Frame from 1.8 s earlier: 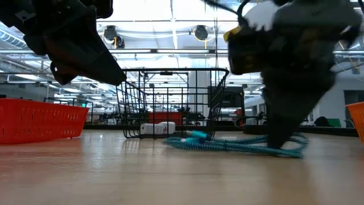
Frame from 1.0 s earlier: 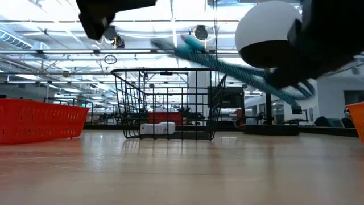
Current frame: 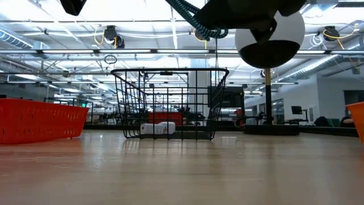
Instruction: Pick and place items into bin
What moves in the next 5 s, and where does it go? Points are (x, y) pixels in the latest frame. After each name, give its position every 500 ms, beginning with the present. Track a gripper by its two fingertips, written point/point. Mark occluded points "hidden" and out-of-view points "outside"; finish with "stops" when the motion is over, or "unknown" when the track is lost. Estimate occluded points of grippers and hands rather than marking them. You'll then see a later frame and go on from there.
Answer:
teal braided cable: (189, 13) (184, 12) (167, 13) (96, 19) (42, 57) (18, 73) hidden hidden hidden hidden hidden
robot's left gripper: outside outside outside outside (46, 33)/(46, 32) (36, 54)/(36, 53) (46, 47)/(46, 41) (48, 36)/(46, 28) outside outside outside
robot's right gripper: (197, 21)/(197, 22) (185, 12)/(185, 12) (186, 10)/(187, 15) (190, 7)/(192, 22) (189, 8)/(191, 22) (184, 15)/(187, 27) (184, 15)/(187, 27) (174, 2)/(177, 20) (173, 10)/(175, 26) (173, 14)/(175, 28) (172, 17)/(175, 31)

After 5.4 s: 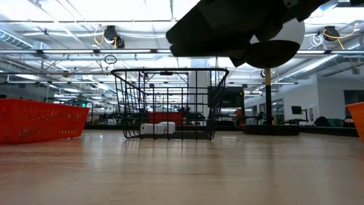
black-and-white braided cable: hidden hidden hidden hidden hidden hidden hidden hidden (35, 29) (45, 56) (60, 94)
robot's left gripper: outside outside outside outside outside outside outside outside (62, 14)/(62, 11) (72, 49)/(73, 48) (69, 68)/(73, 65)
robot's right gripper: (168, 39)/(172, 50) (165, 37)/(169, 49) (164, 36)/(168, 48) (164, 36)/(168, 48) (164, 36)/(168, 48) (164, 36)/(168, 48) (164, 36)/(168, 48) (164, 36)/(168, 48) (164, 36)/(168, 48) (164, 33)/(168, 46) (164, 33)/(168, 45)

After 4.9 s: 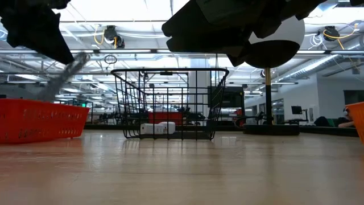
black-and-white braided cable: (57, 84) (63, 107) stops
robot's left gripper: (72, 65)/(74, 63) (67, 60)/(71, 52) (78, 11)/outside outside outside outside (47, 3)/outside (50, 14)/outside stops
robot's right gripper: (163, 33)/(167, 45) (167, 25)/(169, 37) outside outside outside outside (331, 14)/(318, 22) (346, 22)/(331, 29) (342, 27)/(327, 34) (341, 15)/(326, 23) (341, 14)/(326, 22)

